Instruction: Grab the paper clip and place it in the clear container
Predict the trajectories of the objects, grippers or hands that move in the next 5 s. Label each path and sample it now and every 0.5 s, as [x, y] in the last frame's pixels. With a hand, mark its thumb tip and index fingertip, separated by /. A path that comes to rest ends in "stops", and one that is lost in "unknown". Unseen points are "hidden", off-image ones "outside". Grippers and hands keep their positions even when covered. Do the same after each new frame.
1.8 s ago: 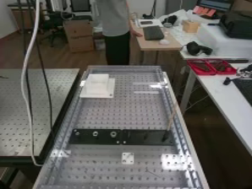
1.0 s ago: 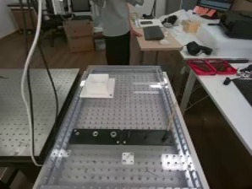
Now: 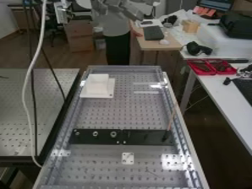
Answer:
five-fingered robot hand: [142, 18]/[157, 3] [139, 37]/[157, 20] [135, 75]/[155, 61] [129, 130]/[148, 117] [135, 154]/[154, 143] [144, 170]/[162, 158] [153, 184]/[170, 171] [155, 187]/[171, 180] [155, 187]/[170, 185] [155, 187]/[171, 183] [156, 187]/[172, 182]
human hand in black glove on the left: outside outside [133, 4]/[140, 5] [135, 17]/[141, 19] [137, 24]/[143, 26] [139, 30]/[145, 32] [141, 34]/[148, 37] [141, 38]/[148, 40] [141, 40]/[147, 42] stops
bare human hand on the right: [133, 37]/[142, 36] outside outside [130, 35]/[137, 35] [127, 33]/[133, 33] outside outside outside outside outside outside

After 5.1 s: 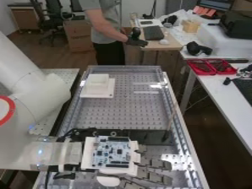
five-fingered robot hand: [156, 187]/[172, 182] [156, 187]/[172, 182] [156, 187]/[172, 182] [156, 180]/[171, 171] [153, 135]/[167, 117] [153, 95]/[165, 75] [156, 57]/[165, 42] [159, 66]/[166, 56] [162, 77]/[168, 70] [163, 83]/[168, 76] [161, 82]/[169, 75]
human hand in black glove on the left: [142, 41]/[148, 44] [141, 41]/[148, 43] [141, 41]/[147, 43] [140, 37]/[147, 39] [137, 19]/[143, 20] [136, 8]/[143, 9] [137, 3]/[143, 4] [143, 11]/[150, 13] [146, 15]/[153, 17] [146, 16]/[153, 18] [141, 10]/[147, 11]
bare human hand on the right: outside outside outside outside outside outside outside [129, 27]/[135, 28] [130, 29]/[136, 30] [131, 31]/[137, 31] [138, 32]/[144, 30]

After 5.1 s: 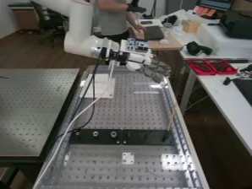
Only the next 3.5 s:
five-fingered robot hand: [161, 81]/[169, 74] [155, 61]/[168, 50] [137, 46]/[155, 31] [133, 44]/[152, 27] [132, 40]/[150, 21] [128, 39]/[149, 22] [130, 43]/[150, 26] [130, 46]/[150, 29]
bare human hand on the right: [139, 32]/[146, 30] outside outside outside [145, 34]/[154, 31] [144, 33]/[153, 31] outside outside

